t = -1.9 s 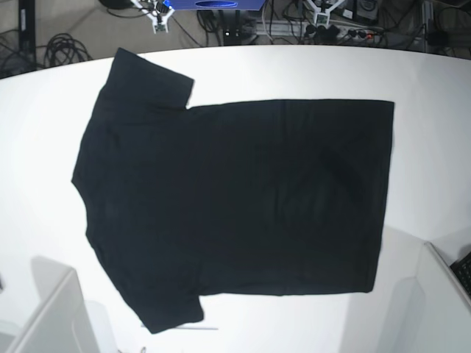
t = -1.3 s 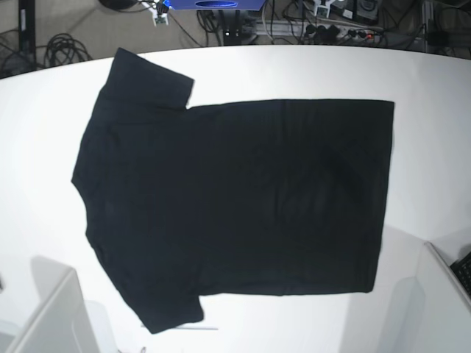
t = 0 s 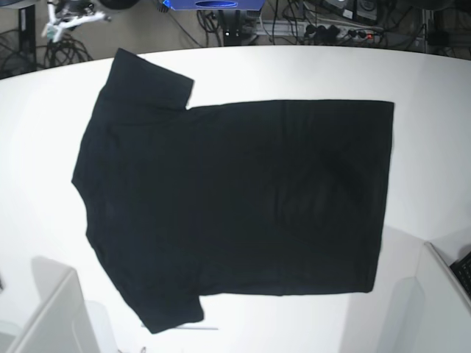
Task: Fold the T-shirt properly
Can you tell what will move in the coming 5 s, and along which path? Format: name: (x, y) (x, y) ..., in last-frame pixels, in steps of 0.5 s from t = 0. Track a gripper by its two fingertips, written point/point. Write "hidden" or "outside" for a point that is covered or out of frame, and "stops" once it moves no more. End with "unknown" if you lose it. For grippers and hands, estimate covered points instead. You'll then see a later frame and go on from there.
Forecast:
black T-shirt: (227, 193) (227, 193) (227, 193) (227, 193) (227, 193) (227, 193) (227, 193) (227, 188) (228, 169) (228, 170) (228, 176)
robot's left gripper: (384, 22)/(384, 22) (408, 76)/(408, 76) (419, 80)/(402, 82) (395, 93)/(380, 93) (411, 94)/(401, 100) (407, 104)/(396, 115) (393, 115)/(383, 122) (379, 111)/(378, 111) (383, 88)/(382, 88) (386, 109)/(385, 109) (386, 120)/(385, 120)
robot's right gripper: (67, 32)/(66, 32) (67, 106)/(67, 106) (103, 117)/(85, 110) (105, 105)/(89, 97) (121, 97)/(115, 95) (120, 95)/(119, 95) (120, 95)/(119, 95) (117, 95)/(116, 95) (104, 72)/(103, 72) (97, 93)/(97, 93) (95, 118)/(95, 118)

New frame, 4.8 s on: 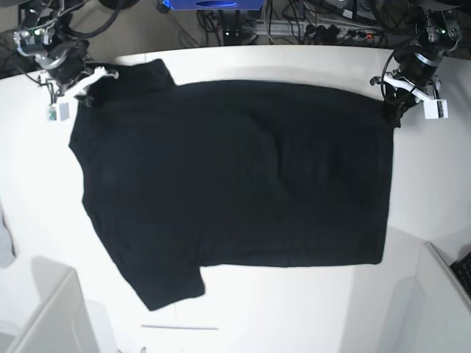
black T-shirt: (227, 174) (229, 178) (230, 182) (231, 188) (234, 194) (239, 197) (242, 199) stops
robot's left gripper: (387, 121)/(386, 121) (384, 109)/(383, 109) (395, 102)/(394, 102) (401, 123)/(401, 123) (404, 135)/(403, 135) (416, 145)/(415, 145) (417, 148)/(416, 149) (412, 162)/(411, 162) (406, 175)/(406, 176) (426, 179)/(402, 192) (462, 124)/(447, 145)
robot's right gripper: (95, 111)/(95, 111) (96, 120)/(96, 120) (95, 127)/(94, 127) (90, 147)/(90, 147) (109, 155)/(108, 155) (118, 172)/(118, 172) (135, 172)/(135, 172) (137, 181)/(136, 181) (132, 182)/(132, 182) (104, 186)/(93, 178) (93, 146)/(84, 131)

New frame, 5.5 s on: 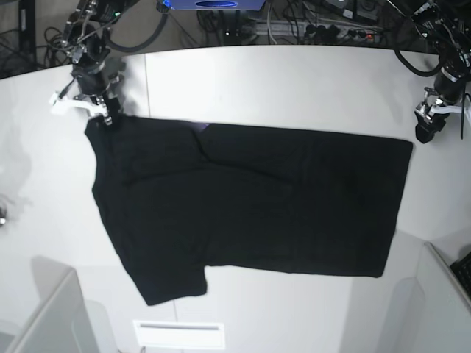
black T-shirt: (241, 201) (241, 201) (241, 201) (242, 197) (244, 184) (245, 166) (246, 149) (245, 143) stops
robot's left gripper: (438, 124)/(424, 143) (429, 130)/(416, 150) (413, 151)/(396, 169) (390, 157)/(390, 157) (400, 126)/(400, 126) (405, 94)/(404, 95) (405, 85)/(404, 86) (406, 86)/(405, 86) (453, 75)/(435, 91) outside/(460, 159) (455, 201)/(425, 206)
robot's right gripper: (103, 130)/(99, 117) (102, 133)/(98, 120) (102, 135)/(99, 122) (99, 128)/(99, 127) (89, 112)/(88, 111) (89, 95)/(89, 94) (94, 85)/(93, 84) (91, 83)/(91, 83) (63, 77)/(59, 63) (61, 159)/(51, 148) (87, 220)/(76, 210)

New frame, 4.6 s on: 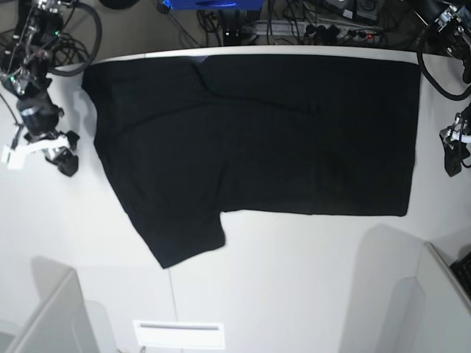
robot's left gripper: outside/(451, 175) (449, 209)/(420, 213) (440, 219)/(411, 217) (448, 201)/(420, 199) (448, 196)/(422, 198) (420, 205)/(396, 209) (409, 213)/(384, 219) (397, 211)/(396, 211) (402, 218)/(401, 218) (403, 211)/(402, 211) (412, 212)/(411, 212)
robot's right gripper: (66, 176)/(56, 166) (93, 230)/(82, 220) (121, 238)/(109, 230) (143, 236)/(130, 231) (148, 231)/(147, 231) (146, 231)/(146, 231) (146, 231)/(146, 231) (146, 231)/(146, 231) (139, 231)/(138, 231) (139, 228)/(139, 228) (130, 233)/(130, 233)

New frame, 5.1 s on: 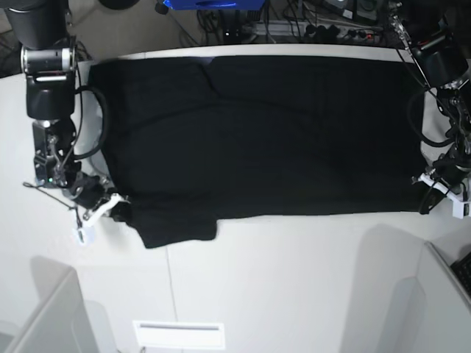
black T-shirt: (254, 140) (254, 133) (255, 125) (255, 116) (255, 111) (255, 107) (255, 106) stops
robot's left gripper: (424, 207)/(423, 207) (419, 195)/(418, 195) (416, 180)/(415, 180) (413, 171)/(412, 171) (411, 161)/(410, 161) (409, 154)/(408, 154) (410, 149)/(409, 148) (412, 150)/(411, 150) (411, 144)/(410, 144) (434, 148)/(414, 145) (414, 138)/(414, 138)
robot's right gripper: (126, 226)/(126, 226) (124, 215)/(124, 215) (113, 202)/(113, 202) (106, 179)/(105, 179) (103, 158)/(103, 158) (105, 136)/(105, 136) (112, 122)/(112, 122) (113, 121)/(112, 121) (106, 109)/(106, 109) (102, 114)/(89, 112) (127, 131)/(127, 131)

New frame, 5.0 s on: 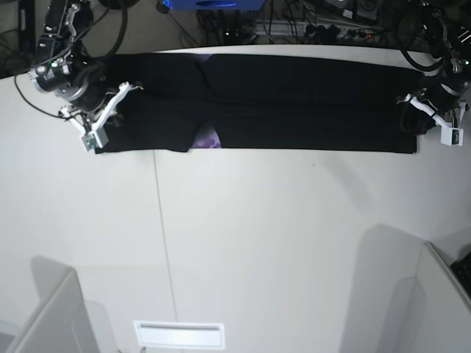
black T-shirt: (254, 103) (258, 122) (260, 147) (260, 150) (260, 150) (260, 150) (260, 150) (263, 150) (272, 150) (269, 151) (251, 151)
robot's left gripper: (413, 135)/(412, 135) (409, 127)/(409, 127) (409, 164)/(409, 164) (444, 184)/(444, 184) (462, 152)/(442, 158) (426, 159)/(405, 171) (416, 165)/(395, 176) (403, 163)/(402, 164) (423, 172)/(421, 173) (413, 167)/(411, 168) (366, 166)/(364, 165)
robot's right gripper: (126, 129)/(126, 129) (133, 130)/(133, 130) (134, 167)/(134, 167) (127, 187)/(127, 187) (139, 153)/(139, 153) (138, 153)/(138, 153) (138, 153)/(138, 153) (138, 147)/(138, 147) (120, 142)/(120, 142) (112, 141)/(112, 141) (113, 142)/(112, 142)

